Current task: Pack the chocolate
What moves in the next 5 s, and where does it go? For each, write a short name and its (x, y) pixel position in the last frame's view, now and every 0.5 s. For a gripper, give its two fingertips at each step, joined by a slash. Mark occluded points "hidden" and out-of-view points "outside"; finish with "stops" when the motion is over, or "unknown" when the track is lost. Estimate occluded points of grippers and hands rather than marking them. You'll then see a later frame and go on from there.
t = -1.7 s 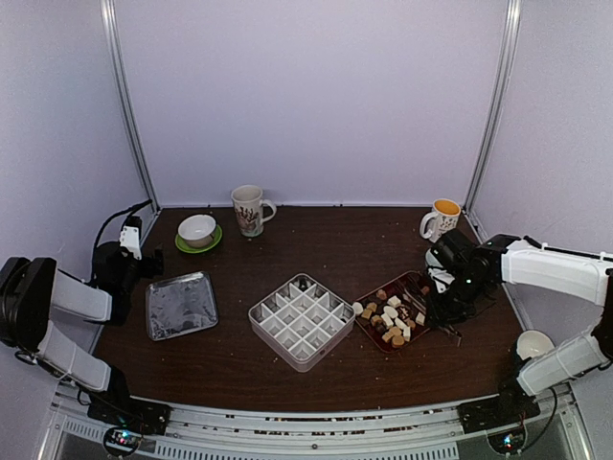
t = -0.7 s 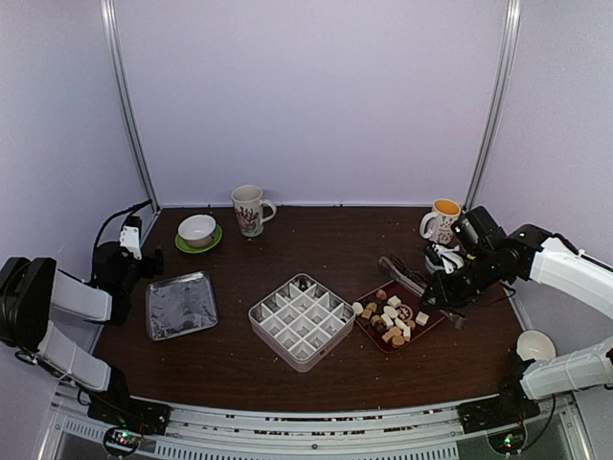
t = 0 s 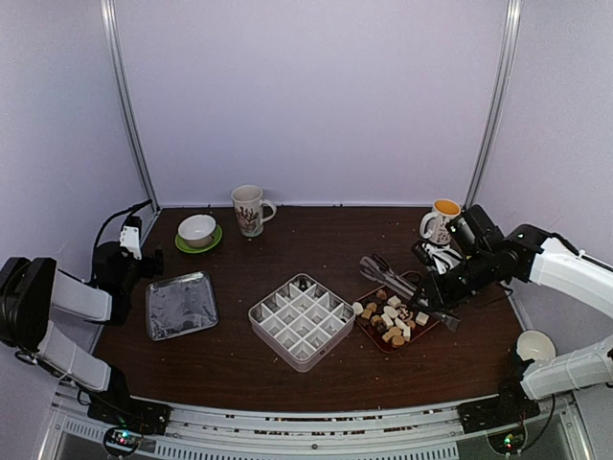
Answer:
metal tongs: (407, 291) (394, 308) (383, 321) (383, 317) (383, 314) (387, 306) (407, 284) (424, 283) (428, 285) (429, 285) (431, 295)
dark chocolate piece: (371, 266) (350, 288) (332, 307) (332, 315) (331, 322) (330, 329) stops
robot's right gripper: (408, 308)/(415, 307) (393, 325)/(399, 323) (388, 344)/(393, 340) (386, 348)/(394, 342) (385, 344)/(393, 337) (387, 327)/(396, 320) (411, 303)/(421, 297) (426, 306)/(437, 302) (426, 306)/(437, 302) (427, 304)/(438, 301) (425, 311)/(437, 309)

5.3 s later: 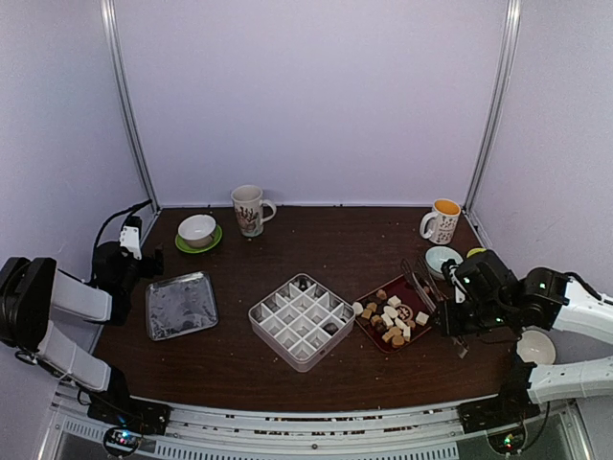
metal tongs: (436, 304) (447, 329) (451, 336) (451, 337) (444, 328) (399, 310) (343, 315) (316, 324) (314, 322) (314, 318) (336, 293)
white square chocolate: (421, 318) (421, 318) (421, 318) (424, 316) (417, 303) (359, 282) (298, 291) (273, 303) (271, 306) hidden hidden
robot's right gripper: (430, 320)/(442, 319) (444, 346)/(457, 344) (447, 352)/(460, 350) (445, 357)/(458, 356) (442, 344)/(449, 345) (405, 323)/(410, 324) (339, 332)/(345, 330) (317, 341)/(324, 338) (317, 338)/(325, 334) (314, 338)/(326, 333) (319, 316)/(329, 311)

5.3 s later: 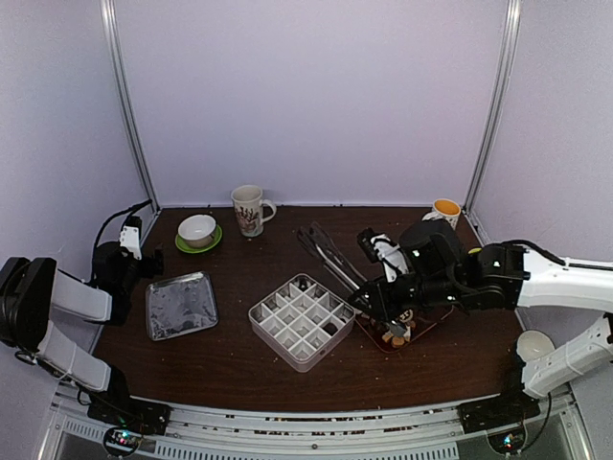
metal tongs: (350, 278) (407, 293) (436, 305) (447, 315) (446, 315) (444, 315) (442, 316) (442, 312) (442, 306) (442, 303) (436, 301)
caramel-brown chocolate piece: hidden (424, 291) (424, 291) (424, 291) (424, 291) (425, 291) (427, 291) (428, 292) (427, 312) (415, 316) (415, 316)
robot's right gripper: (349, 301)/(359, 296) (408, 315)/(418, 311) (435, 322)/(446, 321) (441, 330)/(452, 332) (438, 328)/(450, 330) (435, 329)/(447, 331) (434, 328)/(446, 330) (434, 325)/(441, 326) (435, 317)/(439, 317) (436, 318)/(444, 319) (428, 314)/(434, 315)

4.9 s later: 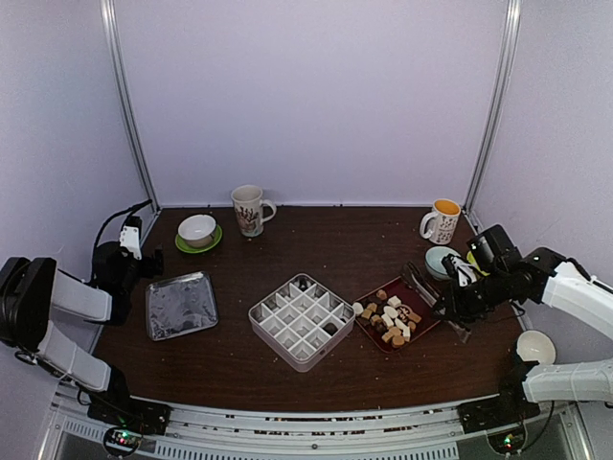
metal tongs: (437, 300) (433, 306) (431, 309) (432, 306) (433, 308) (434, 307) (439, 300) (443, 305) (448, 321) stops
robot's right gripper: (430, 314)/(436, 316) (425, 321)/(431, 322) (423, 322)/(434, 322) (425, 317)/(442, 315) (425, 316)/(443, 314) (429, 316)/(442, 313) (433, 306)/(444, 304) (438, 307)/(450, 306) (442, 332)/(453, 330) (446, 327)/(458, 324) (442, 328)/(456, 325)

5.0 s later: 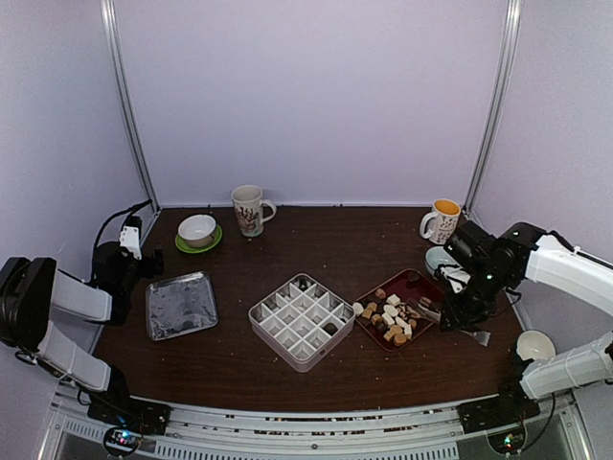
metal tongs: (447, 321) (448, 319) (450, 316) (445, 319) (432, 315) (418, 310) (385, 313) (351, 320) (342, 321) (349, 311) (386, 305)
caramel-brown chocolate piece: (414, 313) (413, 314) (414, 314) (413, 312) (393, 304) (370, 295) (330, 295) (294, 303) (289, 306) (287, 306) hidden
robot's right gripper: (442, 328)/(455, 324) (441, 327)/(454, 323) (444, 322)/(458, 317) (441, 326)/(452, 322) (441, 323)/(450, 320) (426, 312)/(433, 309) (386, 318)/(391, 315) (343, 331)/(348, 327) (336, 332)/(346, 326) (339, 321)/(350, 314) (394, 309)/(405, 302)

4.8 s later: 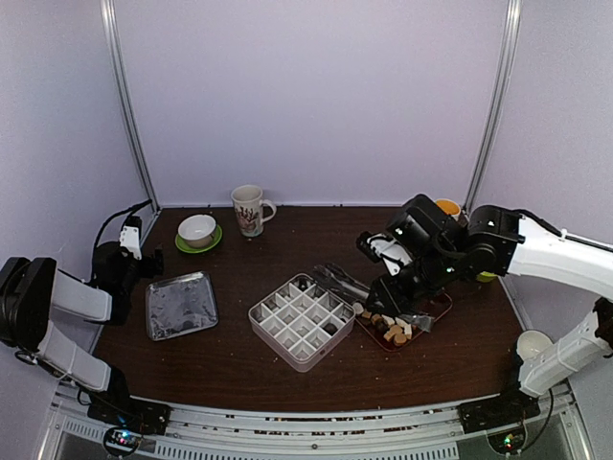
metal tongs: (372, 298) (414, 318) (442, 334) (446, 335) (444, 326) (442, 316) (434, 311) (419, 311) (398, 323) (377, 333) (362, 333)
white oblong chocolate: (407, 331) (407, 332) (407, 332) (406, 325) (402, 311) (399, 297) (388, 291) (368, 293) (345, 307) (322, 320) (308, 321)
robot's right gripper: (368, 306)/(379, 299) (426, 329)/(438, 323) (442, 344)/(454, 339) (439, 347)/(451, 343) (441, 348)/(449, 346) (440, 319)/(447, 317) (430, 308)/(435, 307) (414, 314)/(418, 313) (398, 327)/(402, 326) (374, 346)/(378, 343) (360, 341)/(365, 338)

